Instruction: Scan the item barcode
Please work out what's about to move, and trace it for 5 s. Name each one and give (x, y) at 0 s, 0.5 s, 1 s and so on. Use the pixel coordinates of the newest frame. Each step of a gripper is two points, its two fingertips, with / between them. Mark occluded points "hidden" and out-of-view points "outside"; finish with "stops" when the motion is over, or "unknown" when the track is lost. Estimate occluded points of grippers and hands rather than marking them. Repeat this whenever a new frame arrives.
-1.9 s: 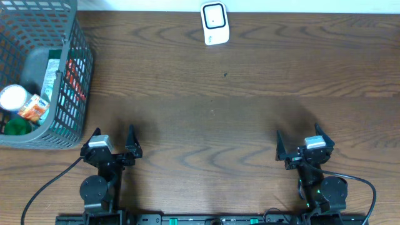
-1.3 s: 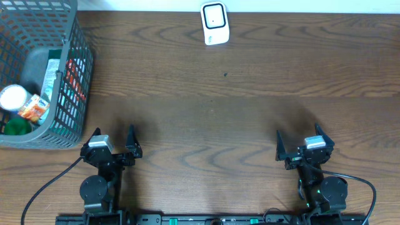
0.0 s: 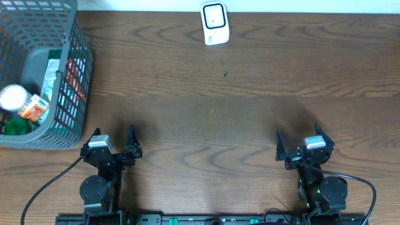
robot's left gripper: (100, 129)/(131, 126) (100, 129)/(131, 126) (104, 123)/(136, 124) (90, 119)/(127, 122) (75, 101)/(116, 99) (37, 37)/(80, 23) outside/(7, 45) (7, 90)/(31, 74) (26, 100)/(48, 87) (31, 108)/(52, 97) (42, 105)/(58, 95)
robot's right gripper: (279, 131)/(313, 125) (279, 131)/(313, 125) (278, 131)/(313, 123) (294, 114)/(336, 104) (300, 74)/(343, 64) (279, 66)/(315, 59) (251, 81)/(280, 75) (229, 94)/(255, 88) (229, 96)/(256, 90) (229, 94)/(256, 88) (228, 92)/(255, 85)

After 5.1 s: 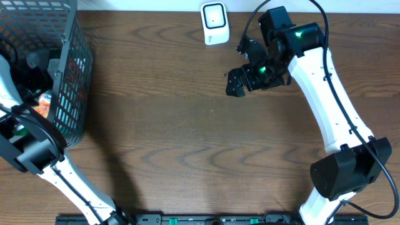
small orange packet: (39, 107) (38, 106) (38, 106) (30, 103) (72, 102) (145, 103) (218, 104) (258, 111) stops
robot's left gripper: (39, 103)/(59, 91) (39, 110)/(64, 98) (38, 109)/(55, 101) (45, 111)/(50, 109) outside (160, 64)/(163, 64) (246, 100)/(248, 101) (233, 93)/(255, 100) (61, 66)/(97, 52) outside/(4, 85) (4, 131)/(29, 107)
robot's right gripper: (228, 92)/(255, 85) (228, 92)/(255, 85) (228, 92)/(255, 85) (228, 92)/(255, 85) (240, 82)/(266, 79) (290, 66)/(314, 74) (308, 66)/(331, 77) (307, 66)/(331, 78) (272, 76)/(297, 82) (222, 102)/(247, 97) (217, 114)/(242, 108)

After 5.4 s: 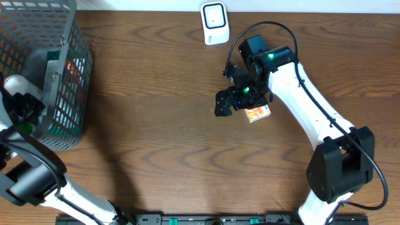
jar with green lid: (21, 126) (22, 127) (21, 128) (23, 127) (25, 127) (2, 100) hidden (141, 83) (164, 97) (186, 111) (205, 123)
robot's left gripper: (13, 139)/(39, 117) (12, 135)/(36, 112) (4, 130)/(29, 107) (13, 141)/(36, 121) (20, 135)/(33, 123) outside outside/(7, 58) (128, 76)/(153, 72) (192, 112)/(213, 115) (195, 126)/(218, 130) (192, 123)/(221, 128)
robot's right gripper: (217, 114)/(242, 107) (218, 113)/(243, 106) (218, 113)/(244, 106) (218, 113)/(244, 106) (218, 112)/(243, 105) (218, 112)/(244, 105) (245, 89)/(272, 90) (272, 75)/(298, 82) (272, 75)/(299, 82) stops

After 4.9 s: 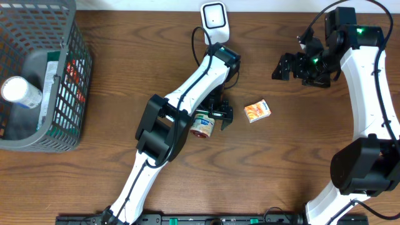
jar with green lid: (204, 122) (209, 124) (214, 124) (216, 123) stops
robot's left gripper: (192, 125)/(220, 130) (197, 124)/(226, 127) (206, 129)/(234, 134) (208, 128)/(236, 133) (212, 121)/(240, 126) (213, 117)/(241, 122) (206, 104)/(235, 108) (69, 30)/(106, 14) outside outside/(21, 59) (6, 95)/(28, 73)
robot's right gripper: (274, 76)/(301, 82) (274, 78)/(301, 84) (274, 78)/(301, 84) (274, 78)/(301, 84) (274, 78)/(301, 84) (274, 78)/(301, 84) (274, 78)/(301, 84) (274, 78)/(301, 84) (263, 78)/(290, 81) stops

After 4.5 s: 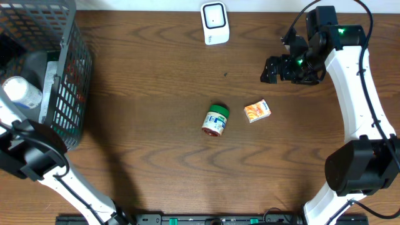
white tub with blue label: (22, 92) (23, 92) (22, 92) (21, 92) (19, 93) (18, 93) (18, 93) (18, 93) (19, 93) (15, 88) (5, 73)
robot's left gripper: outside/(21, 59) (6, 95)/(28, 73) (9, 99)/(28, 76) (6, 98)/(25, 74) (4, 102)/(22, 77) (7, 82)/(31, 60) outside/(17, 76) outside/(21, 82) (5, 109)/(25, 87) (9, 109)/(27, 88) outside/(4, 70)

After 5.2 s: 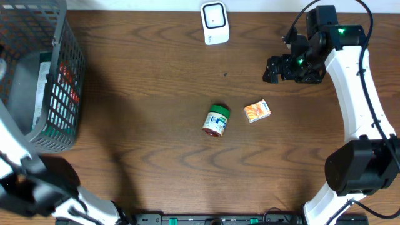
white tub with blue label: (1, 67) (75, 74) (166, 111) (184, 119) (191, 122) (188, 121) (187, 121) (189, 121) stops
robot's left gripper: outside (46, 76)/(77, 57) (150, 104)/(178, 105) (177, 119)/(201, 123) (177, 115)/(206, 120) (174, 102)/(206, 104) (136, 95)/(165, 92) (57, 52)/(92, 35) outside/(16, 68) (20, 104)/(47, 88) (39, 107)/(63, 94)

